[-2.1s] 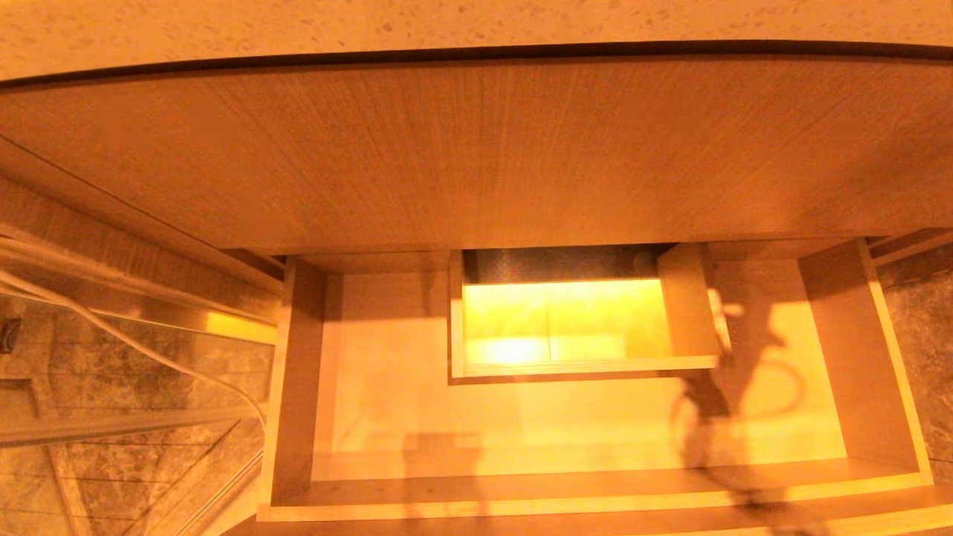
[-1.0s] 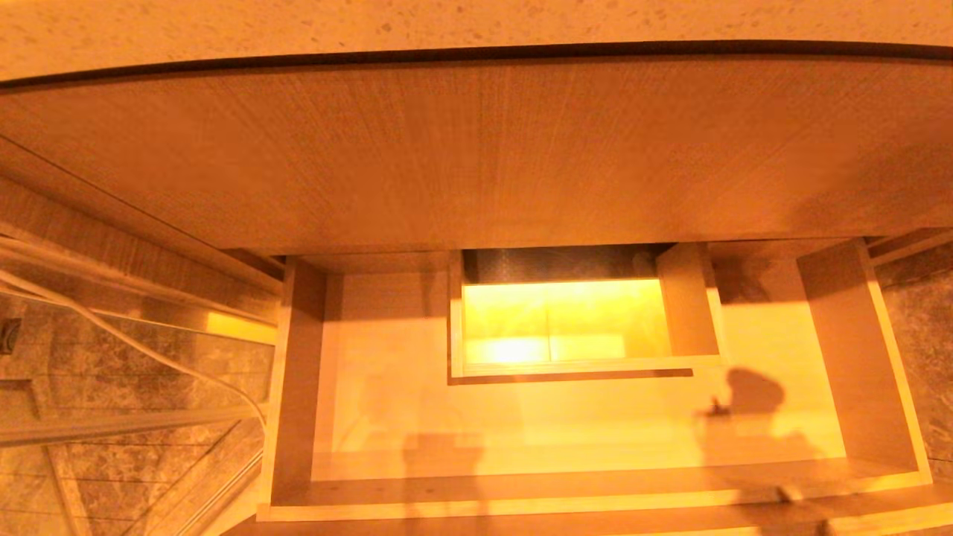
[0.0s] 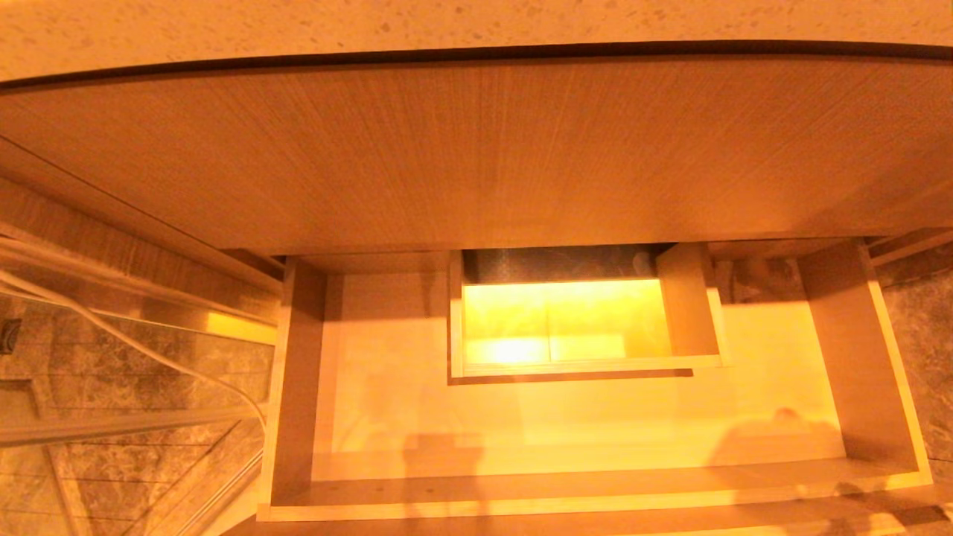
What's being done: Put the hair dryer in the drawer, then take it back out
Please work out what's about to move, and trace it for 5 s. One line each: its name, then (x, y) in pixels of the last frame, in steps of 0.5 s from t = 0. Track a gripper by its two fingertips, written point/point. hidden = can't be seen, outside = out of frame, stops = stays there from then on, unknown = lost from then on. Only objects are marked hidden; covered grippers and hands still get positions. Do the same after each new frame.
wooden drawer: (590, 393) (590, 393) (590, 393) (590, 393) (590, 393) (590, 386) (587, 356) (584, 317) (582, 296) (582, 302) (584, 327)
robot's right gripper: outside outside outside outside outside (931, 515)/(933, 514) (926, 475)/(928, 474) (919, 417)/(921, 417) (924, 397)/(927, 396) (922, 385)/(925, 384) (937, 426)/(939, 425)

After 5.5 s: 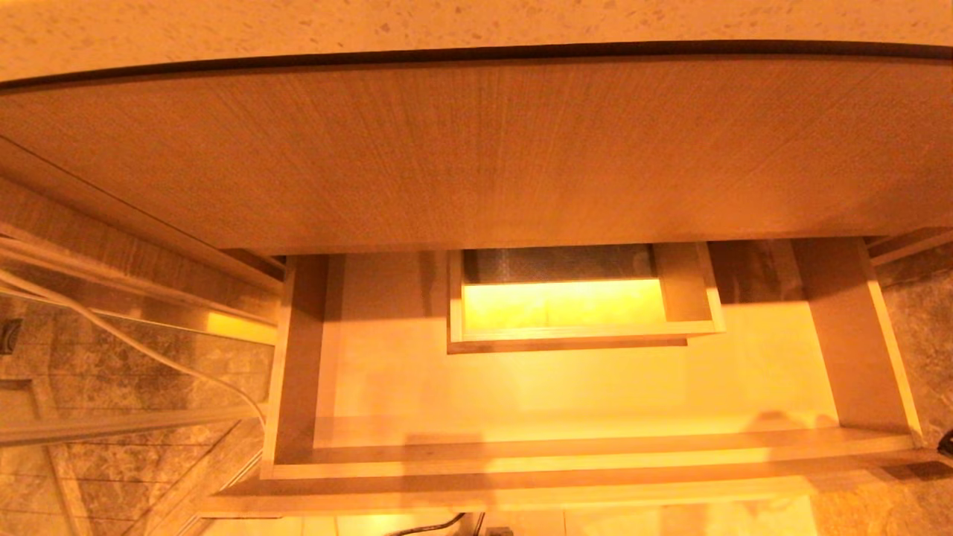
wooden drawer: (588, 362) (589, 375) (589, 388) (590, 393) (590, 393) (588, 368) (581, 289) (579, 273) (577, 256) (576, 246) (576, 246)
robot's right gripper: outside outside outside outside outside (925, 486)/(926, 485) (900, 372)/(902, 371) (896, 307)/(898, 306) (909, 325)/(912, 324) (937, 373)/(940, 372) (895, 505)/(898, 504)

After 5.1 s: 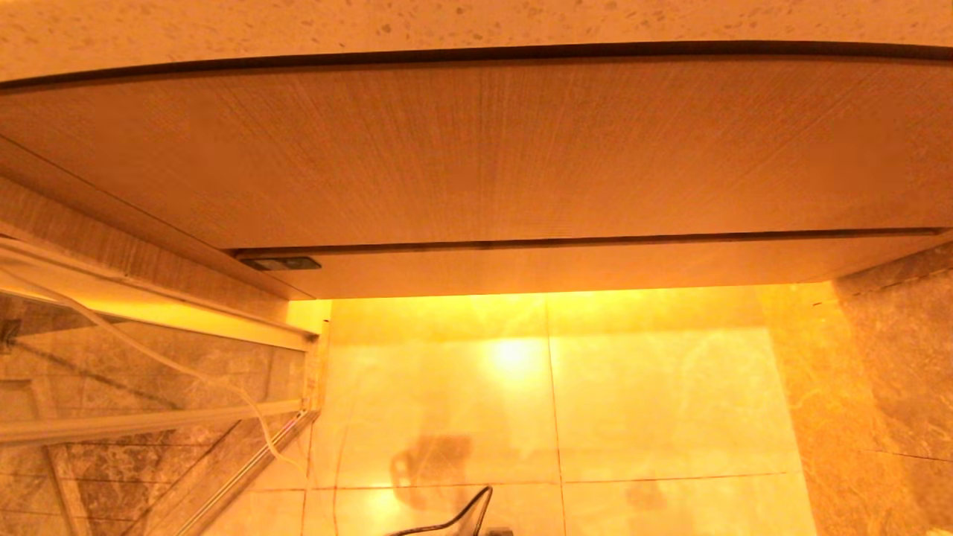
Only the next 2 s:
robot's right gripper: outside/(898, 535) outside outside outside outside

